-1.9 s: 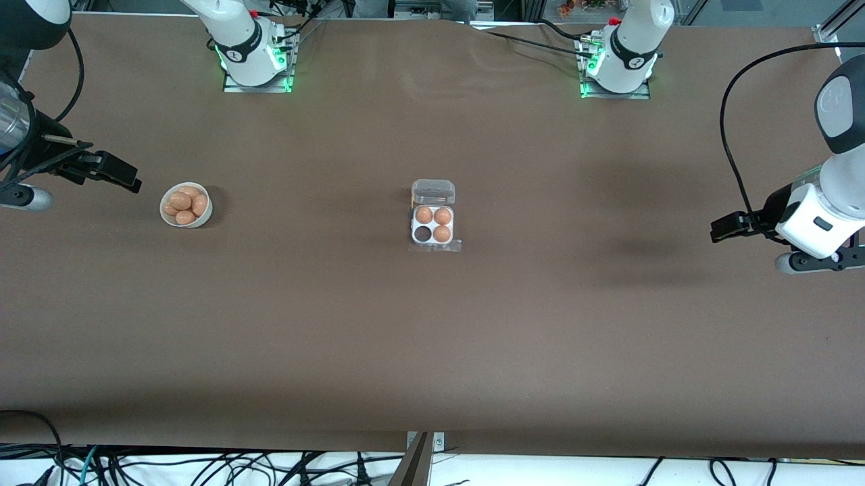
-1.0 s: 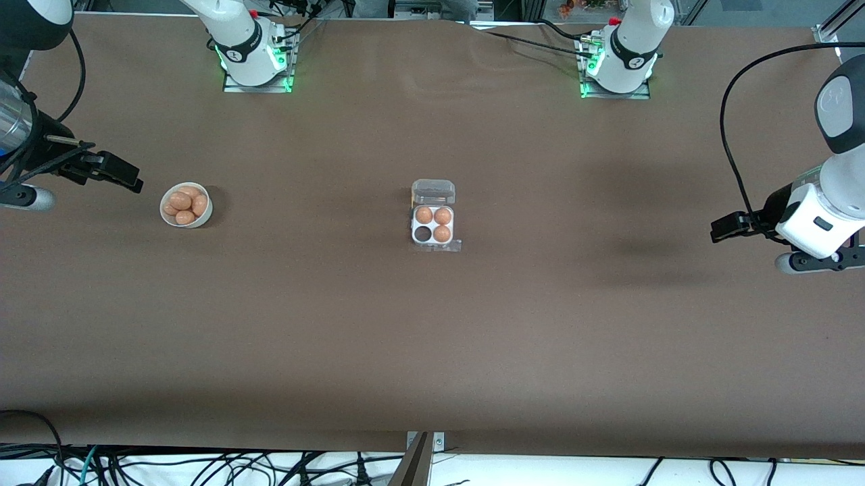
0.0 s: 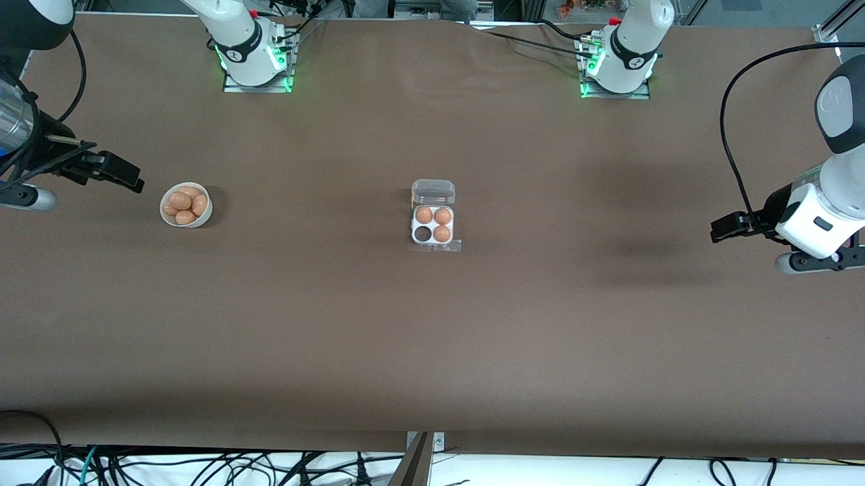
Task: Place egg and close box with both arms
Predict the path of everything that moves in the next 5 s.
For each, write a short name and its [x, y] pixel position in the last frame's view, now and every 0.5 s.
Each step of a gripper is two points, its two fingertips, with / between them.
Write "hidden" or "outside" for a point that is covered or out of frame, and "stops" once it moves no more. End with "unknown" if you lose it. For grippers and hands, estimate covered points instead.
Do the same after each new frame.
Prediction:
robot's right gripper: [88, 180]/[139, 188] [88, 180]/[139, 188] [89, 180]/[139, 188] [89, 180]/[139, 188] [105, 188]/[153, 195] [133, 198]/[174, 205] [152, 199]/[190, 199] [149, 195]/[186, 191] [153, 195]/[189, 191] [159, 199]/[194, 194] [167, 200]/[190, 197]

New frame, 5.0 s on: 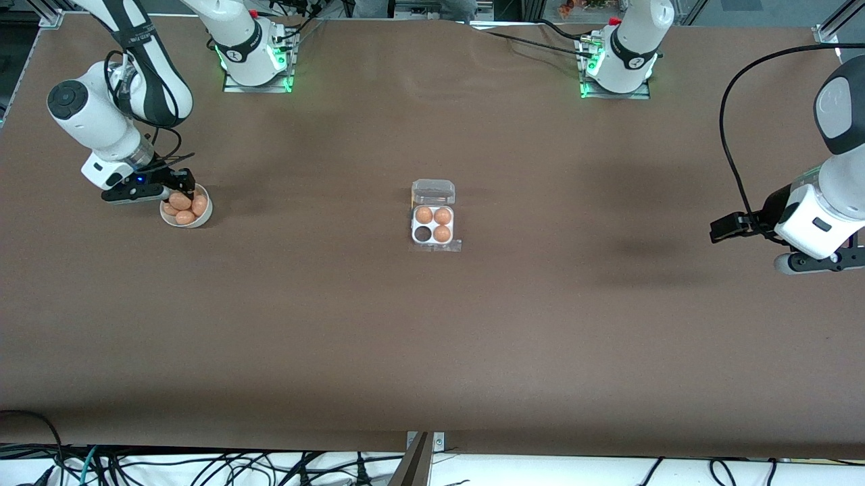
brown egg: [180, 201] [180, 201] [177, 205] [173, 208] [170, 212] [265, 233] [351, 246] [407, 241] [421, 235] stops
robot's left gripper: [717, 237]/[766, 232] [717, 237]/[766, 232] [717, 237]/[766, 232] [716, 237]/[765, 232] [715, 237]/[764, 232] [715, 237]/[764, 232] [715, 237]/[764, 232] [715, 237]/[764, 232] [714, 237]/[763, 233] [713, 238]/[762, 233] [691, 237]/[737, 232]
robot's right gripper: [167, 200]/[190, 197] [172, 200]/[190, 198] [174, 200]/[192, 198] [163, 198]/[181, 195] [182, 205]/[202, 203] [263, 231]/[282, 233] [350, 238]/[368, 244] [402, 230]/[418, 239] [415, 223]/[431, 231] stops

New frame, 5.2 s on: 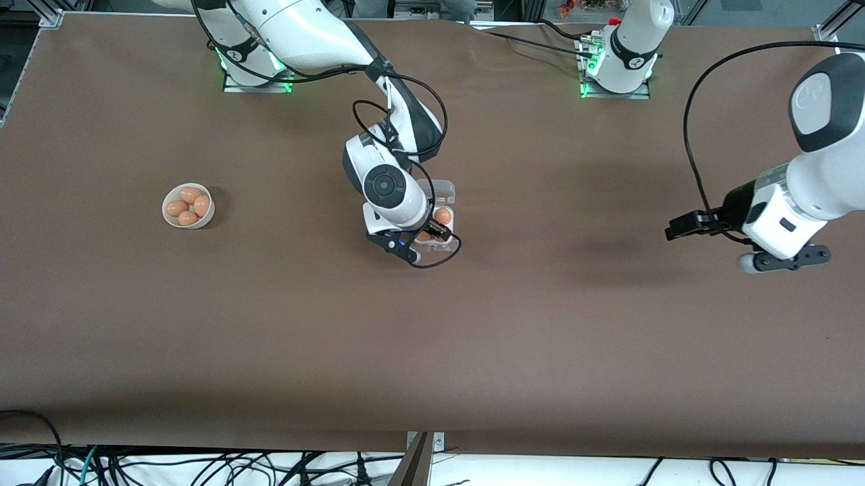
robot's left gripper: [671, 234]/[711, 229] [620, 189]/[629, 189] [539, 158]/[540, 158] [480, 128]/[481, 127] [437, 137]/[439, 137] [432, 159]/[433, 159] [435, 168]/[436, 168] [441, 176]/[441, 176] [443, 196]/[444, 195] [494, 242]/[519, 234] [567, 273]/[604, 264]
robot's right gripper: [412, 219]/[439, 234] [387, 246]/[419, 264] [309, 258]/[344, 271] [216, 262]/[256, 272] [117, 234]/[168, 237] [50, 165]/[103, 172] [62, 155]/[114, 162] stops

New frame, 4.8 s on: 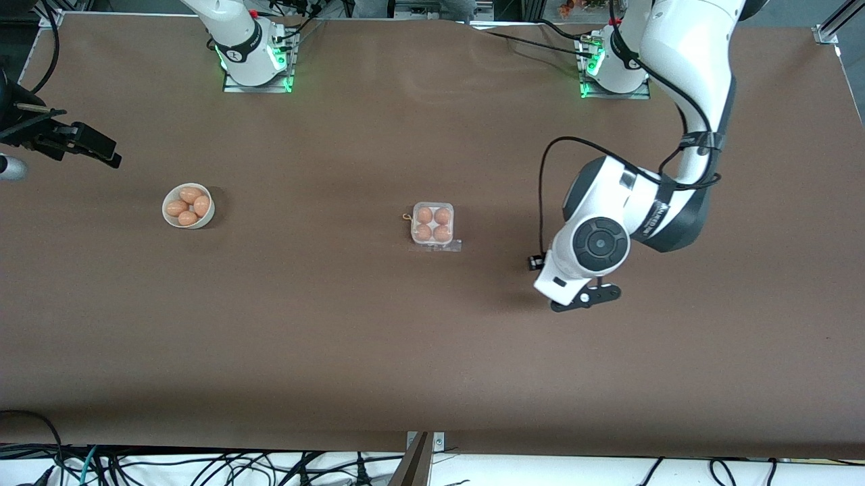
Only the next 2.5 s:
robot's left gripper: [542, 263]/[578, 254] [602, 281]/[640, 271] [663, 288]/[708, 283] [736, 258]/[791, 253] [743, 209]/[795, 207] [743, 195]/[795, 193]

